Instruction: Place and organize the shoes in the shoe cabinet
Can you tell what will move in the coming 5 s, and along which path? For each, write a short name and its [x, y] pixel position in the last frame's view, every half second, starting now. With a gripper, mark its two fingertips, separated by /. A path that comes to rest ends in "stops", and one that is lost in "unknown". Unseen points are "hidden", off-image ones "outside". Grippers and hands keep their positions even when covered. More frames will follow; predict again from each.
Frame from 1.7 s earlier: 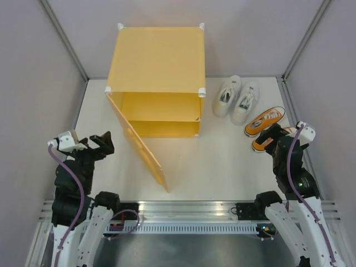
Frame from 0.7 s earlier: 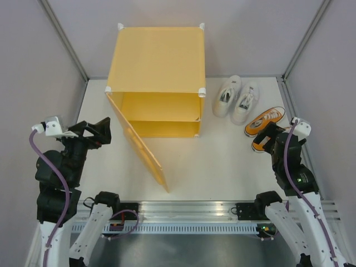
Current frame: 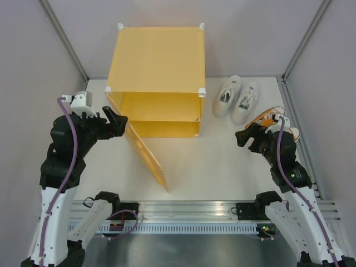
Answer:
yellow shoe cabinet: [158, 81] [158, 81] [158, 81] [155, 82] [153, 83] [153, 82] [156, 80] [160, 79] [163, 77] stops
yellow cabinet door: [140, 145] [140, 145] [137, 146] [128, 148] [122, 150] [123, 149] [126, 148] [129, 147] [133, 147] [136, 147] [136, 147]
robot's left gripper: [106, 119]/[126, 117] [106, 120]/[126, 118] [106, 120]/[126, 119] [101, 122]/[122, 121] [105, 125]/[118, 124] [109, 123]/[111, 123] [114, 125]/[115, 125] [117, 125]/[120, 126] [117, 130]/[120, 130] [108, 133]/[123, 134] [110, 134]/[126, 135]
robot's right gripper: [236, 133]/[253, 137] [205, 143]/[217, 139] [160, 172]/[172, 160] [142, 185]/[154, 171] [134, 187]/[146, 172] [167, 147]/[183, 141] [192, 116]/[208, 118] [199, 106]/[214, 110] [203, 99]/[217, 102] [187, 123]/[201, 121] [150, 164]/[165, 154]

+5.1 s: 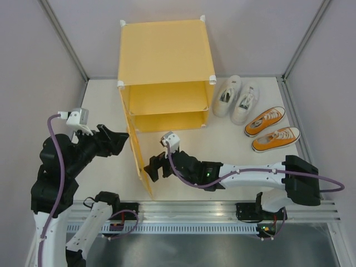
white sneaker: [227, 96] [227, 96] [227, 96] [227, 96] [227, 96] [227, 96] [227, 96] [223, 96] [221, 100] [231, 102] [230, 136]
robot's left gripper: [112, 133]/[127, 133] [115, 130]/[130, 130] [119, 128]/[129, 129] [121, 126]/[131, 128] [123, 126]/[133, 128] [124, 127]/[135, 130] [124, 127]/[135, 131] [123, 127]/[135, 131] stops
robot's right gripper: [145, 168]/[160, 157] [137, 169]/[152, 158] [154, 161]/[170, 151] [222, 120]/[240, 125] [224, 105]/[232, 108] [222, 98]/[232, 103] [226, 98]/[235, 103] [225, 102]/[230, 104] [227, 106]/[228, 106] [239, 109]/[241, 110] [244, 146]/[246, 147]

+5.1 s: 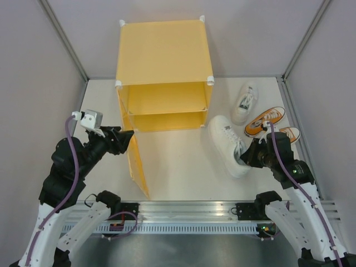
white sneaker: [229, 146] [211, 156] [176, 150] [159, 133] [156, 127] [158, 126] stops
robot's right gripper: [241, 157]/[242, 157] [222, 165]/[224, 165] [189, 156]/[191, 156] [170, 138]/[172, 138] [165, 133]/[167, 133] [161, 128]/[168, 130] [159, 124]/[170, 127] [162, 128]/[172, 130] [165, 158]/[168, 157] [162, 153]/[165, 153] [158, 148]/[161, 148]

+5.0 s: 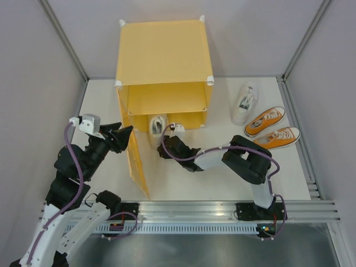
white sneaker: [159, 125] [158, 121] [157, 119] [156, 114] [156, 112] [156, 112] [156, 112] [154, 109] stops
robot's right gripper: [158, 148]/[161, 148] [159, 143]/[162, 143] [158, 141]/[161, 141] [158, 135]/[161, 136] [158, 133]/[161, 133] [159, 131]/[163, 132] [160, 130]/[164, 131] [159, 120]/[163, 121] [162, 122]/[166, 122] [148, 123]/[153, 124] [144, 126]/[150, 128]

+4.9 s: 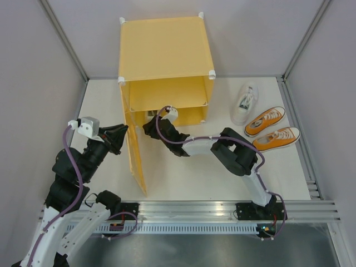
yellow cabinet door: [132, 144] [132, 144] [132, 144] [133, 140] [138, 135] [148, 125] [140, 128] [118, 137] [97, 130] [83, 120] [79, 114]
white sneaker: [154, 109] [154, 108] [154, 107] [155, 105] [157, 102] hidden hidden [157, 102] stops
robot's left gripper: [124, 124]/[127, 125] [124, 124]/[127, 125] [124, 124]/[127, 125] [124, 124]/[127, 126] [125, 125]/[128, 126] [129, 135]/[132, 137] [117, 134]/[131, 138] [105, 117]/[121, 120] [117, 112]/[132, 117] [113, 131]/[130, 133] [113, 131]/[130, 133]
robot's right gripper: [144, 126]/[150, 127] [146, 124]/[153, 127] [149, 123]/[155, 126] [149, 121]/[156, 124] [155, 113]/[161, 116] [153, 112]/[159, 115] [147, 123]/[155, 125] [135, 146]/[143, 145] [129, 152]/[138, 150] [168, 142]/[177, 142] [239, 111]/[246, 115]

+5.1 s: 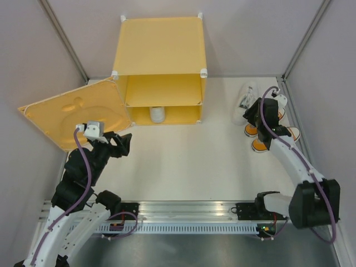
yellow cabinet door: [79, 113] [78, 107] stops
white sneaker: [245, 103] [245, 103] [244, 103] [242, 102] [243, 101] [238, 110] [214, 143] [190, 157] [179, 131] [179, 120] [178, 116]
robot's right gripper: [246, 111]/[253, 116] [253, 99]/[259, 104] [246, 108]/[253, 113] [248, 110]/[248, 110] [255, 102]/[255, 102] [244, 130]/[244, 130] [225, 156]/[225, 156] [203, 161]/[203, 161] [190, 138]/[190, 138] [187, 124]/[187, 124] [186, 121]/[186, 121]

